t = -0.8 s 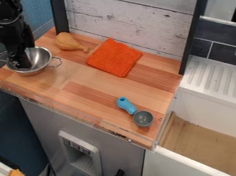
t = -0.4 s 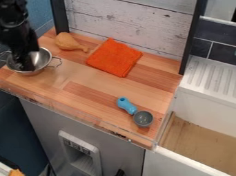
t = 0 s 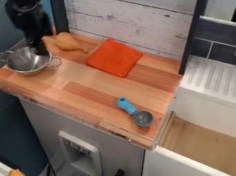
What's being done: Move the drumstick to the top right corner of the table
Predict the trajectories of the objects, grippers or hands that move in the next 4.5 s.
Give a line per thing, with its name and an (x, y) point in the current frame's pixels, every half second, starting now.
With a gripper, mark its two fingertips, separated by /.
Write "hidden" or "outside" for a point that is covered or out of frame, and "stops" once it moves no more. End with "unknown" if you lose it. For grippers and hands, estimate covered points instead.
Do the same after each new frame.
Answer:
tan toy chicken drumstick: (70, 42) (70, 42) (70, 42) (69, 44) (68, 38) (76, 31) (123, 46) (141, 65) (153, 76) (156, 75)
black robot gripper: (44, 55)/(49, 36) (64, 54)/(71, 37) (77, 54)/(84, 41) (78, 55)/(84, 46) (77, 49)/(83, 42) (82, 42)/(90, 34) (123, 59)/(135, 53) (139, 79)/(150, 74) (148, 91)/(163, 86) (147, 91)/(169, 84)

